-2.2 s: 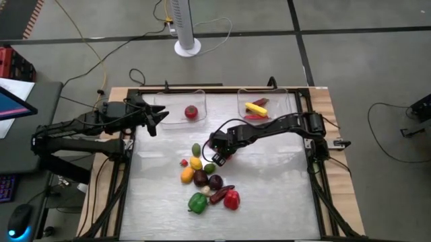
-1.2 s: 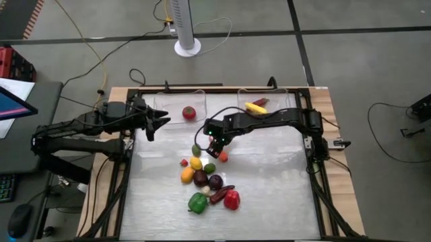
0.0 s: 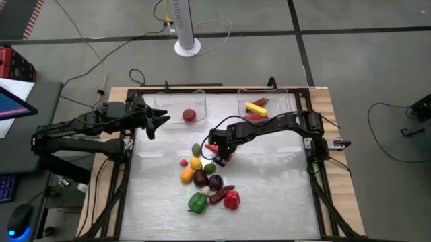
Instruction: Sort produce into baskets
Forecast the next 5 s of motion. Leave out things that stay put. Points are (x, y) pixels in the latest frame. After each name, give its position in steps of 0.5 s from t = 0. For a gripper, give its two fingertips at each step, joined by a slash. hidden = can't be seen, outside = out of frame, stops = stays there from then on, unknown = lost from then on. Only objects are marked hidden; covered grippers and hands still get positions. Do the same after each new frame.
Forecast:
orange carrot: (220, 152) (220, 149) (216, 141) (220, 122) (239, 103) hidden hidden (242, 112) stops
robot's left gripper: (167, 112)/(170, 117) (167, 112)/(170, 116) (168, 108)/(170, 111) (168, 108)/(170, 111) (168, 109)/(170, 113) (168, 110)/(170, 114) (167, 113)/(169, 117) (182, 141)/(183, 145) (188, 147)/(192, 151) (190, 146)/(199, 151) (191, 144)/(198, 149)
robot's right gripper: (221, 154)/(223, 151) (222, 153)/(224, 150) (216, 143)/(218, 140) (219, 125)/(221, 121) (247, 104)/(250, 101) (257, 106)/(263, 101) (221, 127)/(226, 120) (229, 147)/(234, 139) (227, 144)/(232, 136) stops

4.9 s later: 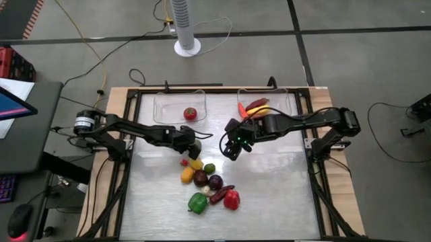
oval green fruit: (197, 145) (196, 143) (196, 142) (196, 143) (197, 145) (198, 139) (199, 133) (199, 130) hidden (173, 121) (173, 123)
robot's left gripper: (190, 145)/(198, 151) (192, 141)/(195, 143) (191, 136)/(196, 141) (193, 138)/(199, 145) (194, 144)/(200, 151) (195, 141)/(200, 147) (199, 145)/(201, 148) (187, 114)/(189, 117) (175, 114)/(179, 116) (170, 110)/(178, 114) (170, 108)/(177, 112)
robot's right gripper: (225, 145)/(231, 137) (225, 143)/(230, 135) (224, 140)/(230, 132) (225, 139)/(231, 132) (225, 143)/(232, 137) (230, 145)/(236, 138) (231, 138)/(237, 132) (231, 131)/(238, 125) (226, 126)/(230, 121) (225, 125)/(228, 122) (219, 126)/(222, 123)

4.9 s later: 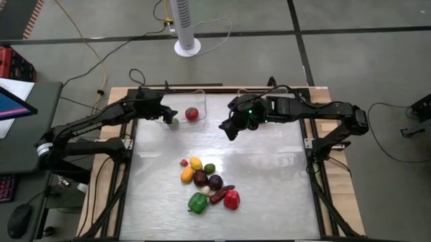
yellow lemon: (196, 163) (196, 163) (196, 163) (196, 163) (199, 154) (207, 132) (215, 110) (207, 106) (194, 106) (185, 118) (184, 122)
robot's left gripper: (170, 108)/(177, 112) (172, 105)/(179, 109) (184, 128)/(185, 136) (178, 128)/(179, 138) (171, 126)/(173, 135) (168, 120)/(172, 127) (167, 112)/(172, 118) (163, 102)/(170, 108) (167, 107)/(172, 113) (174, 133)/(177, 140) (180, 152)/(183, 162)
robot's right gripper: (219, 126)/(222, 123) (222, 132)/(225, 127) (221, 168)/(221, 157) (197, 165)/(200, 154) (193, 170)/(196, 158) (198, 163)/(200, 156) (211, 122)/(214, 114) (227, 108)/(231, 101) (188, 110)/(193, 103) (194, 116)/(200, 109) (208, 106)/(215, 96)

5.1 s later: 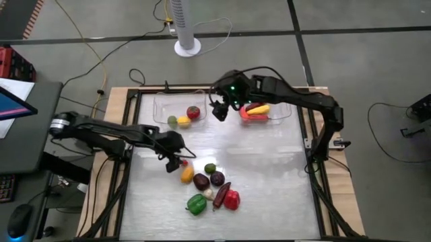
small red strawberry: (184, 163) (184, 163) (184, 163) (183, 162) (183, 162) (183, 161) hidden (178, 106) hidden (177, 116) (177, 116)
robot's left gripper: (181, 153)/(183, 162) (188, 156)/(188, 166) (184, 157)/(185, 163) (182, 158)/(183, 168) (185, 157)/(185, 165) (184, 159)/(184, 162) (187, 126)/(188, 129) (175, 101)/(179, 106) (185, 125)/(188, 133) (190, 160)/(190, 169) (207, 176)/(205, 188)
robot's right gripper: (211, 104)/(217, 94) (211, 109)/(218, 98) (211, 110)/(217, 99) (211, 111)/(217, 100) (211, 111)/(217, 100) (210, 110)/(217, 100) (211, 109)/(218, 99) (215, 110)/(223, 100) (218, 105)/(227, 96) (217, 105)/(227, 97) (247, 98)/(257, 89)

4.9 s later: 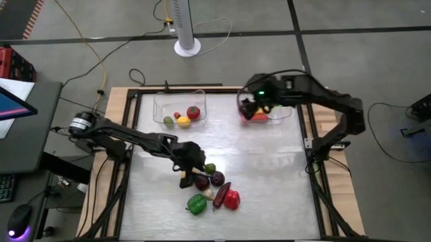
dark maroon avocado: (201, 182) (201, 182) (201, 181) (200, 177) (198, 161) (192, 122) (195, 105) (187, 103) (178, 105) (173, 108) (168, 110)
robot's left gripper: (204, 173)/(203, 183) (211, 178)/(205, 192) (210, 177)/(203, 189) (206, 180)/(200, 191) (203, 163)/(200, 174) (194, 109)/(198, 119) (204, 98)/(205, 105) (183, 93)/(189, 96) (180, 93)/(188, 98) (191, 146)/(190, 156) (181, 167)/(179, 178)
robot's right gripper: (241, 102)/(251, 93) (259, 99)/(270, 89) (258, 101)/(269, 92) (258, 102)/(268, 93) (256, 101)/(267, 91) (256, 99)/(267, 90) (255, 104)/(266, 94) (246, 114)/(257, 104) (236, 124)/(245, 113) (238, 128)/(247, 116) (238, 131)/(246, 119)

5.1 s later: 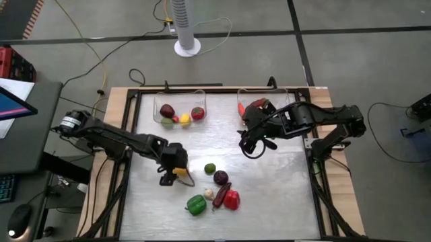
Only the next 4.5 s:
orange-yellow mango: (181, 169) (178, 171) (178, 165) (175, 117) (182, 106) (187, 110) stops
robot's left gripper: (181, 166)/(179, 178) (182, 163)/(179, 177) (180, 162)/(179, 170) (175, 104)/(179, 113) (174, 101)/(180, 110) (180, 94)/(185, 103) (153, 100)/(156, 111) (146, 101)/(149, 112) stops
robot's right gripper: (238, 131)/(245, 119) (237, 131)/(245, 119) (236, 131)/(244, 119) (232, 129)/(241, 118) (223, 134)/(232, 124) (218, 136)/(226, 126) (198, 164)/(202, 153) (204, 169)/(205, 157) (206, 171)/(204, 156) (207, 173)/(205, 160)

